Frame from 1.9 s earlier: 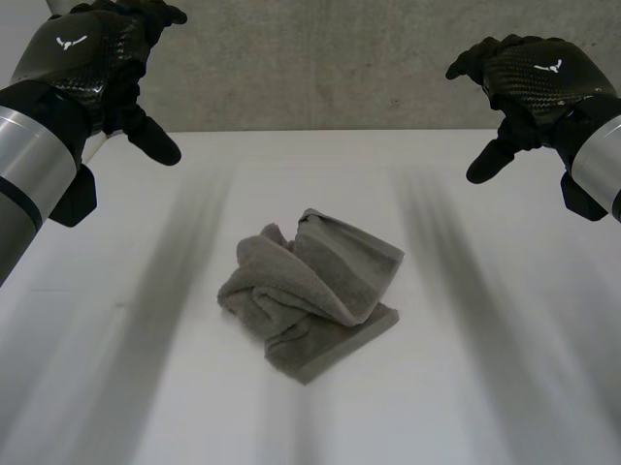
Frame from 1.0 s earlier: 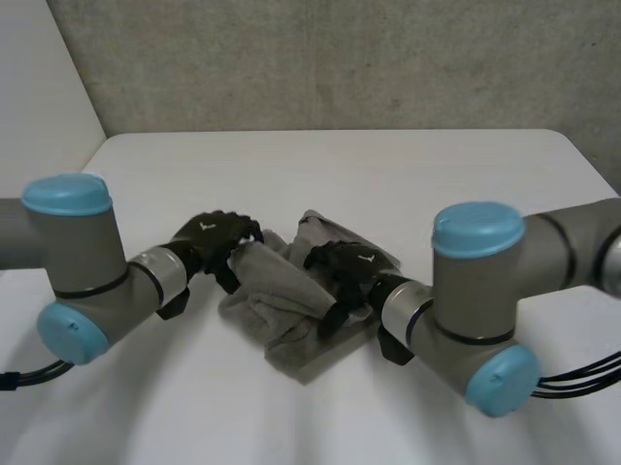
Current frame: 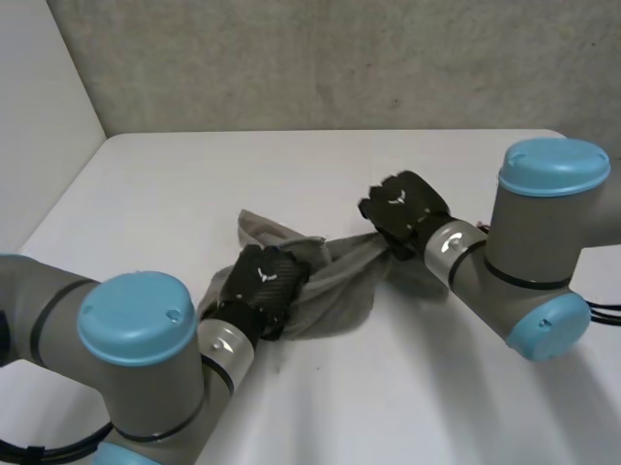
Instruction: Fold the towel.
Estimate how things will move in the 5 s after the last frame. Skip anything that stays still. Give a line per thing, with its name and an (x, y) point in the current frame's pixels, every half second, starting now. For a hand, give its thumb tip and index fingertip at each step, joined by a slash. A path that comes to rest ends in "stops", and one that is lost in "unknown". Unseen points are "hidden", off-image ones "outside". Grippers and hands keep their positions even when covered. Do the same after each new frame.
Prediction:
gray towel: (320, 279) (340, 289) (338, 293) (331, 205) (323, 137) (321, 148) (329, 218) (336, 219) (320, 160) (320, 264) (310, 105)
left robot hand: (281, 325)/(307, 276) (267, 329)/(293, 266) (272, 339)/(291, 274) (202, 166)/(222, 116) (163, 65)/(177, 31) (167, 115)/(178, 89) (190, 247)/(206, 215) (184, 245)/(202, 212) (131, 131)/(147, 85) (170, 211)/(180, 186) (124, 111)/(133, 78)
right robot hand: (390, 247)/(364, 213) (448, 274)/(420, 238) (447, 289)/(419, 256) (499, 130)/(482, 95) (500, 45)/(491, 16) (457, 113)/(446, 86) (435, 257)/(420, 222) (473, 238)/(470, 203) (546, 79)/(548, 50) (474, 176)/(453, 145) (464, 111)/(447, 68)

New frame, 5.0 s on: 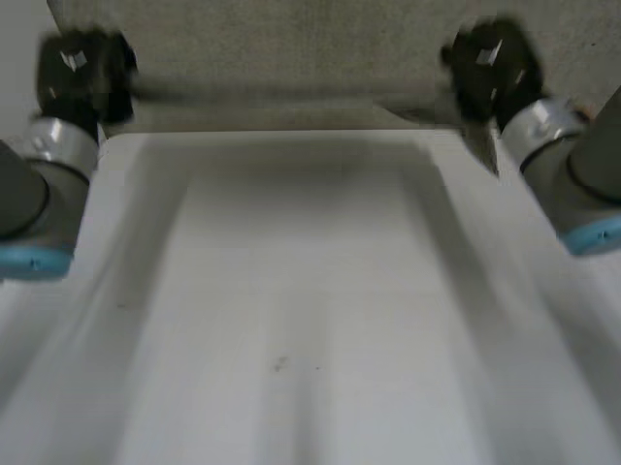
gray towel: (310, 105) (305, 171) (300, 225) (299, 229) (299, 229) (296, 229) (320, 266) (347, 312) (335, 273) (328, 262) (325, 262)
left robot hand: (124, 111)/(133, 78) (127, 172)/(136, 144) (129, 221)/(137, 197) (124, 223)/(132, 199) (126, 226)/(134, 201) (128, 229)/(136, 204) (140, 299)/(152, 270) (152, 351)/(172, 320) (184, 274)/(199, 247) (188, 244)/(199, 217) (171, 199)/(190, 116)
right robot hand: (464, 111)/(447, 68) (457, 198)/(446, 158) (452, 272)/(443, 235) (454, 302)/(434, 260) (442, 292)/(422, 249) (432, 278)/(422, 252) (503, 300)/(486, 273) (570, 329)/(541, 300) (501, 250)/(486, 225) (488, 227)/(480, 201) (503, 157)/(495, 82)

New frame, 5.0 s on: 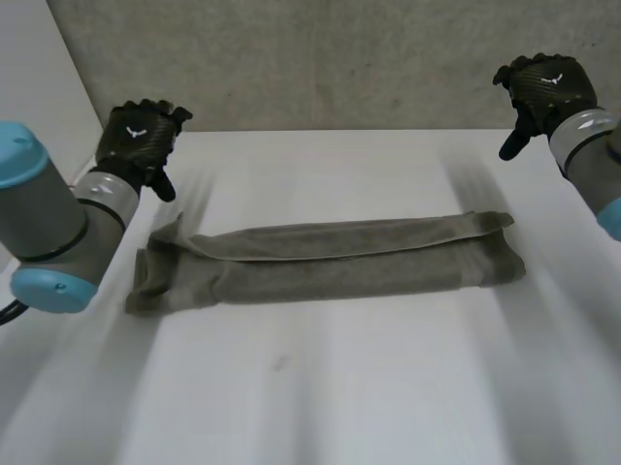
gray towel: (325, 262) (325, 262) (326, 258) (326, 256) (376, 263) (398, 268) (355, 267) (359, 269) (354, 271) (327, 277) (325, 280)
left robot hand: (171, 199)/(190, 116) (162, 257)/(182, 203) (160, 283)/(180, 230) (158, 289)/(180, 226) (155, 294)/(179, 227) (154, 289)/(178, 218) (174, 285)/(198, 211) (223, 296)/(248, 224) (257, 289)/(284, 212) (222, 248)/(241, 158) (280, 283)/(294, 205)
right robot hand: (503, 157)/(495, 82) (488, 238)/(472, 192) (496, 272)/(476, 221) (508, 281)/(491, 233) outside outside (349, 263)/(315, 219) (415, 272)/(392, 233) (450, 252)/(432, 216) (323, 297)/(291, 241) (353, 295)/(324, 226)

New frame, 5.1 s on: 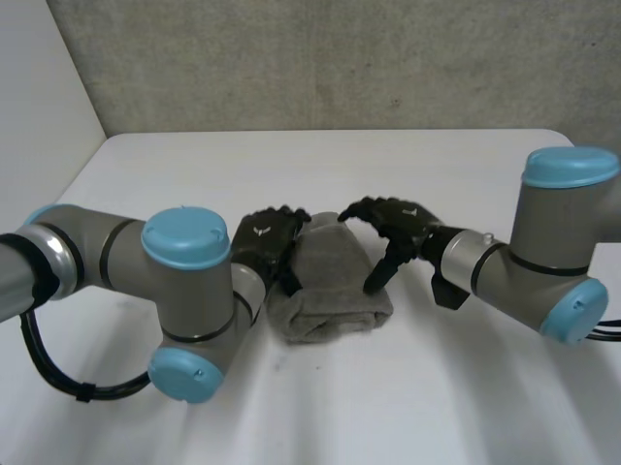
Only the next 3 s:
gray towel: (326, 281) (323, 281) (319, 281) (325, 276) (371, 254) hidden hidden
left robot hand: (296, 294)/(310, 219) (250, 246)/(262, 151) (204, 199)/(214, 83) (160, 157)/(163, 23) (122, 139)/(100, 0) (143, 145)/(138, 4) (163, 150)/(176, 9)
right robot hand: (368, 290)/(340, 219) (412, 244)/(394, 164) (457, 199)/(448, 108) (493, 160)/(492, 60) (495, 149)/(494, 38) (488, 155)/(486, 45) (481, 160)/(477, 52)
human hand: outside outside outside (481, 261)/(457, 250) (443, 211)/(431, 195) outside outside

